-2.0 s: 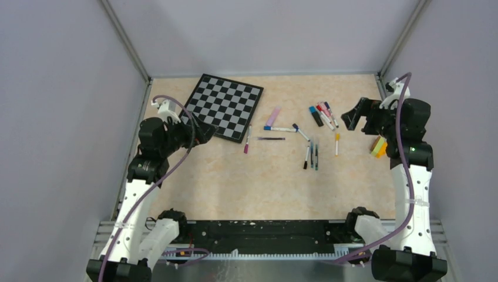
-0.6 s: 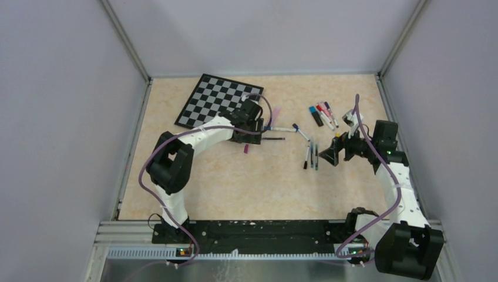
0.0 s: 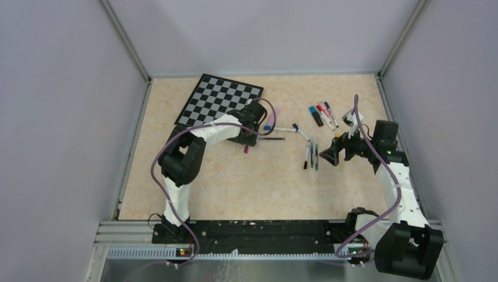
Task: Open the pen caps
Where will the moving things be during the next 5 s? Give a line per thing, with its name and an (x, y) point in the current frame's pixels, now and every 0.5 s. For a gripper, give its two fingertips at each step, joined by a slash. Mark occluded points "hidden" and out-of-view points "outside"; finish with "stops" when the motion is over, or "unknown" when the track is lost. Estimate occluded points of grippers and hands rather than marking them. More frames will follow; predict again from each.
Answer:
white marker: (248, 137) (248, 137) (248, 137) (246, 145) (259, 149) (290, 147) (300, 148) (303, 150) (303, 158) (303, 166) (303, 166)
magenta marker cap: (246, 149) (246, 149) (246, 149) (243, 158) (256, 164) (286, 163) (296, 166) (300, 168) (301, 175) (302, 183) (301, 184)
robot's left gripper: (245, 144)/(250, 145) (246, 144)/(249, 145) (248, 144)/(248, 144) (243, 153)/(243, 153) (259, 156)/(259, 156) (290, 155)/(290, 155) (298, 157)/(298, 157) (300, 156)/(302, 157) (283, 140)/(294, 150) (299, 147)/(305, 153) (305, 150)/(307, 152)
robot's right gripper: (320, 153)/(334, 141) (320, 153)/(335, 141) (321, 153)/(335, 141) (319, 157)/(331, 143) (315, 162)/(324, 147) (305, 150)/(309, 142) (299, 147)/(303, 144) (298, 143)/(298, 143) (299, 160)/(299, 160) stops

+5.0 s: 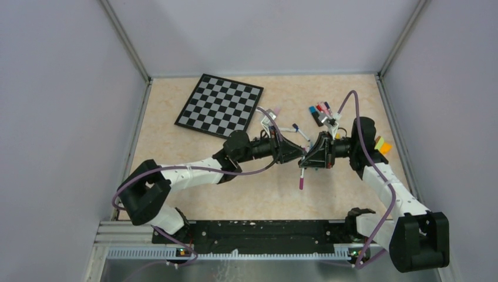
white marker: (303, 166) (303, 167) (301, 159) (299, 149) (284, 142) (247, 137) (220, 168) (203, 165) (200, 158) (200, 158) hidden
magenta marker cap: (301, 184) (301, 185) (302, 176) (302, 166) (306, 157) (315, 150) (324, 147) (324, 150) (324, 150) hidden hidden
robot's left gripper: (305, 150)/(307, 152) (308, 151)/(309, 152) (308, 147)/(308, 147) (299, 129)/(299, 129) (287, 95)/(287, 95) (236, 86)/(236, 86) (213, 155)/(213, 155) (193, 154)/(193, 154) (183, 152)/(192, 142) (195, 148)/(209, 140) (213, 161)/(223, 157)
robot's right gripper: (298, 163)/(298, 163) (298, 164)/(298, 164) (299, 166)/(297, 162) (298, 165)/(297, 164) (297, 165)/(297, 164) (308, 152)/(308, 152) (322, 149)/(323, 149) (321, 153)/(322, 153) (322, 153)/(322, 152) (331, 151)/(332, 150) (346, 153)/(347, 152)

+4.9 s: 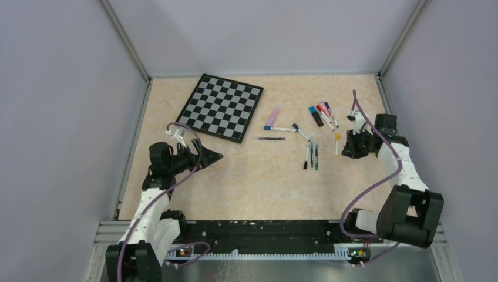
robot's left gripper: (212, 159)/(222, 154) (216, 161)/(224, 158) (213, 163)/(224, 159) (211, 162)/(222, 156) (211, 162)/(222, 156) (213, 158)/(223, 153) (219, 155)/(226, 150) (244, 156)/(257, 154) (254, 146)/(272, 146) (228, 150)/(247, 149) (213, 151)/(232, 150)
robot's right gripper: (344, 152)/(345, 152) (334, 158)/(335, 158) (299, 175)/(299, 174) (286, 165)/(287, 163) (284, 165)/(287, 159) (285, 161)/(290, 151) (304, 159)/(314, 148) (310, 152)/(322, 143) (308, 166)/(312, 150) (289, 151)/(287, 139) (278, 143)/(276, 135)

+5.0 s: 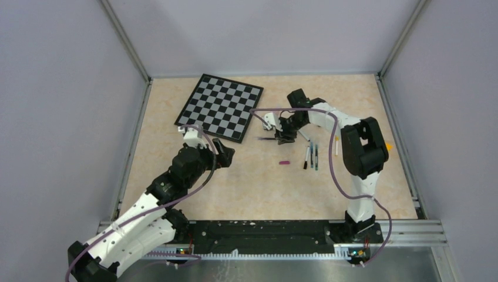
dark purple pen: (271, 139) (271, 139) (271, 142) (269, 141) (266, 154) (262, 155) (259, 156) stops
clear pen cap: (257, 139) (257, 139) (258, 142) (254, 139) (252, 148) hidden hidden hidden (244, 144) stops
robot's left gripper: (213, 151)/(233, 150) (210, 152)/(229, 150) (213, 155)/(232, 152) (226, 167)/(237, 160) (241, 163)/(250, 154) (255, 156)/(263, 150) (259, 153)/(265, 149) (255, 149)/(261, 143) (254, 150)/(259, 146) (258, 151)/(260, 149) (259, 150)/(259, 149)
robot's right gripper: (278, 144)/(276, 136) (274, 141)/(273, 137) (275, 142)/(274, 142) (273, 143)/(273, 142) (270, 155)/(270, 155) (262, 157)/(262, 156) (261, 157)/(261, 157) (260, 157)/(260, 157) (259, 157)/(259, 157) (259, 157)/(259, 157) (264, 163)/(264, 156)

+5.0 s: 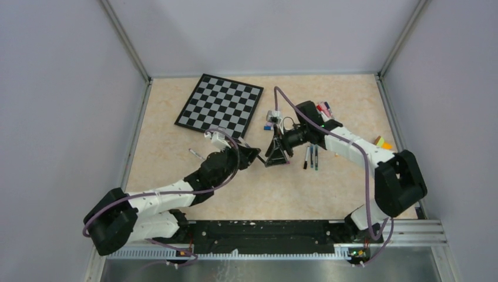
dark purple pen: (256, 154) (266, 161) (280, 175) (284, 180) (286, 181) (288, 178) (288, 176) (287, 175) (287, 171) (278, 178) (260, 174)
clear pen cap: (243, 142) (264, 146) (282, 160) (288, 164) (289, 164) (291, 161) (291, 159) (290, 158) (289, 154) (290, 142) hidden
robot's left gripper: (259, 149)/(259, 149) (271, 160)/(271, 160) (289, 178)/(289, 178) (292, 183)/(292, 184) (293, 183)/(293, 183) (289, 178)/(291, 188) (276, 166)/(283, 179) (284, 170)/(289, 178) (292, 177)/(292, 177) (283, 199)/(283, 199) (264, 172)/(264, 172)
robot's right gripper: (265, 164)/(265, 156) (293, 162)/(292, 145) (291, 165)/(288, 153) (291, 166)/(287, 160) (288, 166)/(286, 163) (289, 163)/(288, 162) (289, 158)/(289, 158) (288, 157)/(288, 157) (288, 156)/(288, 156) (288, 117)/(288, 116) (289, 151)/(290, 150)

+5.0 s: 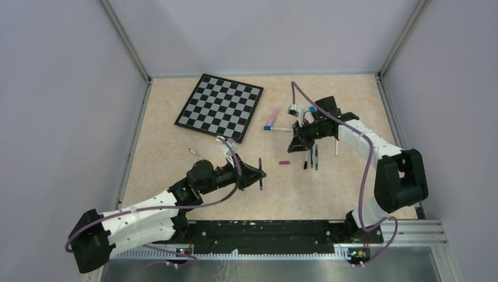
dark purple pen: (261, 174) (250, 172) (246, 170) (243, 170) (243, 169) (240, 170) (221, 160) (210, 155) stops
robot's left gripper: (265, 173)/(265, 173) (252, 169)/(252, 169) (249, 168)/(249, 168) (247, 168)/(247, 168) (246, 168)/(246, 168) (242, 167)/(243, 167) (217, 162)/(217, 162) (207, 154)/(207, 154) (204, 153)/(207, 151) (202, 152)/(206, 147) (199, 158)/(215, 147)
robot's right gripper: (289, 149)/(289, 149) (295, 158)/(295, 158) (287, 160)/(287, 159) (284, 165)/(285, 164) (283, 166)/(286, 162) (287, 159)/(290, 154) (303, 162)/(308, 154) (304, 159)/(310, 151) (305, 159)/(310, 150) (307, 158)/(312, 149) (310, 161)/(316, 152)

